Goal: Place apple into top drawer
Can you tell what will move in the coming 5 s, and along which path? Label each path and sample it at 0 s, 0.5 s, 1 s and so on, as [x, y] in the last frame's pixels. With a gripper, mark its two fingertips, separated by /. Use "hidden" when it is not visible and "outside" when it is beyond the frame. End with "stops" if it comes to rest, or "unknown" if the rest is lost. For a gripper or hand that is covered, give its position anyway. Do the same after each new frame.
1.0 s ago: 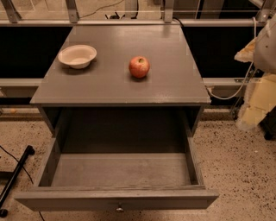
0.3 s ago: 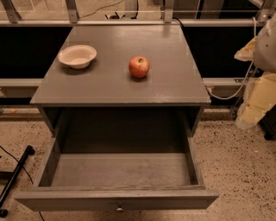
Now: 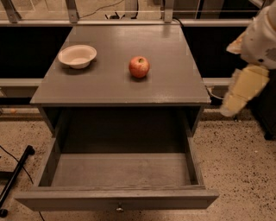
red apple: [139, 67] [139, 67] [139, 67] [139, 67] [139, 67] [140, 64] [140, 63] [134, 61] [135, 55] [138, 58] [140, 57]
robot gripper with yellow fingers: [226, 113]/[227, 49] [187, 84]/[202, 33] [163, 68]/[185, 28] [147, 72]/[170, 39] [137, 78]/[157, 49] [137, 73]/[148, 55] [137, 72]/[144, 57] [132, 70]/[139, 55] [132, 65]/[140, 48] [136, 70]/[144, 49] [137, 70]/[146, 49]

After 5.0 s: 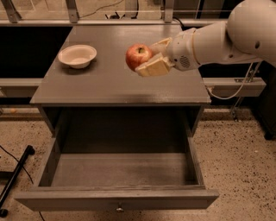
red apple: [140, 57] [146, 72] [157, 91] [163, 110] [161, 123] [151, 134] [140, 145] [137, 152] [133, 157] [136, 159] [137, 160]
robot gripper with yellow fingers: [137, 70]/[146, 49] [144, 85]/[154, 63] [155, 104]/[165, 82] [160, 125]/[172, 103] [159, 137]/[170, 115] [150, 148]/[158, 124] [141, 158]/[146, 134] [137, 165]/[142, 141] [134, 169]/[137, 145] [135, 177]/[137, 141] [139, 183]/[141, 135]

